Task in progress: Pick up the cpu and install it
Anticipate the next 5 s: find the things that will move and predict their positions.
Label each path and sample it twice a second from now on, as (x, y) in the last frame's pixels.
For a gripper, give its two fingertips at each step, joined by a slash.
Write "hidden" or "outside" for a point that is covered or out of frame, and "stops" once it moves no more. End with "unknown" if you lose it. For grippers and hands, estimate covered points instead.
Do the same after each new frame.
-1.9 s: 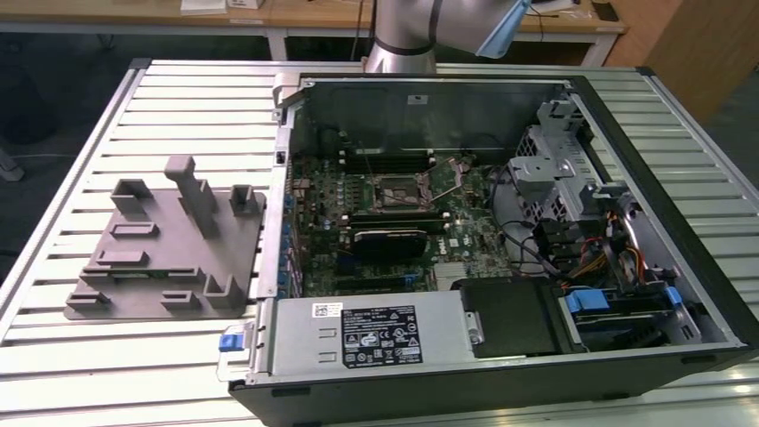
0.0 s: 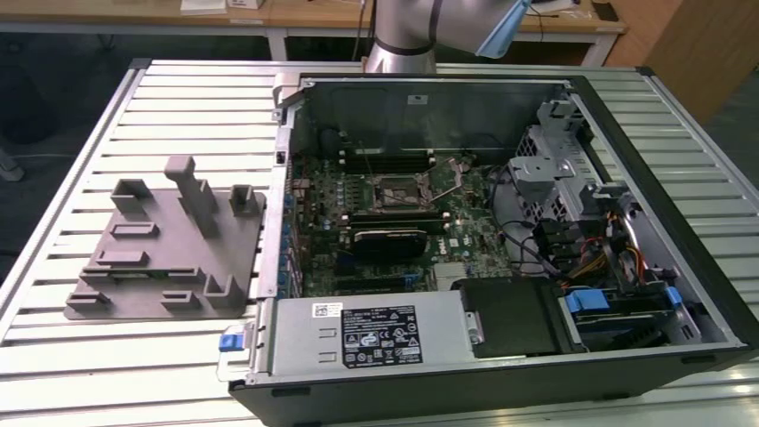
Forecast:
gripper: outside outside outside outside outside outside outside (457, 6)/outside (456, 14)/(412, 6) (454, 22)/(412, 13) (453, 29)/(411, 21)

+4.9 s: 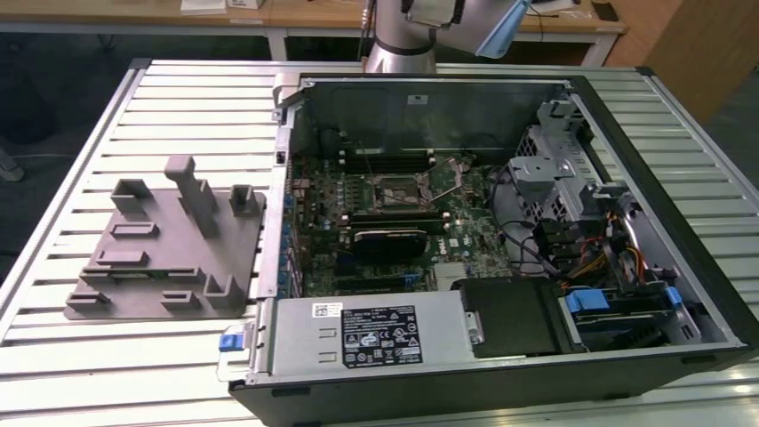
silver square CPU: (432, 12) (429, 24) (428, 33) (427, 39) (426, 46) (425, 55) (423, 65) (422, 75) (420, 85) (419, 92) (418, 98)
gripper: (453, 28)/(411, 19) (450, 43)/(409, 34) (449, 49)/(409, 40) (448, 55)/(408, 46) (447, 60)/(407, 52) (446, 66)/(407, 58) (444, 72)/(406, 64) (440, 93)/(404, 85) (439, 100)/(403, 91) (438, 106)/(402, 97) (437, 111)/(402, 103)

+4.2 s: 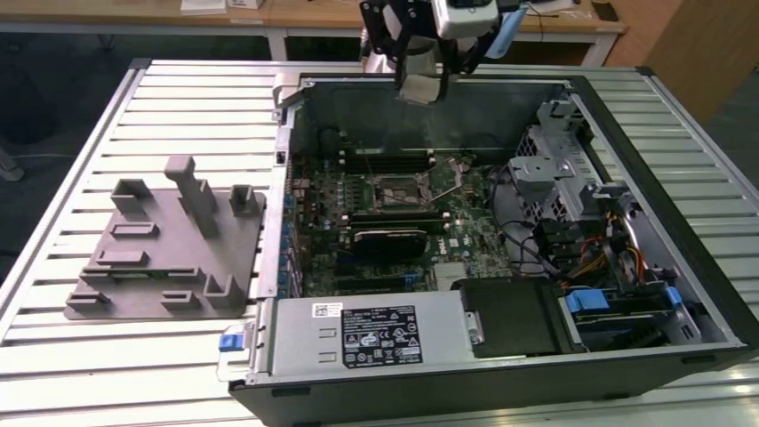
silver square CPU: (420, 89) (419, 94) (418, 100) (417, 106) (416, 115) (415, 120) (414, 125) (414, 130) (414, 135) (413, 140) (412, 144)
gripper: (439, 102)/(403, 94) (437, 108)/(402, 100) (437, 113)/(402, 105) (436, 118)/(401, 110) (434, 128)/(400, 120) (433, 133)/(400, 125) (432, 137)/(399, 129) (432, 142)/(399, 134) (431, 146)/(398, 138) (430, 151)/(398, 143) (429, 155)/(397, 147)

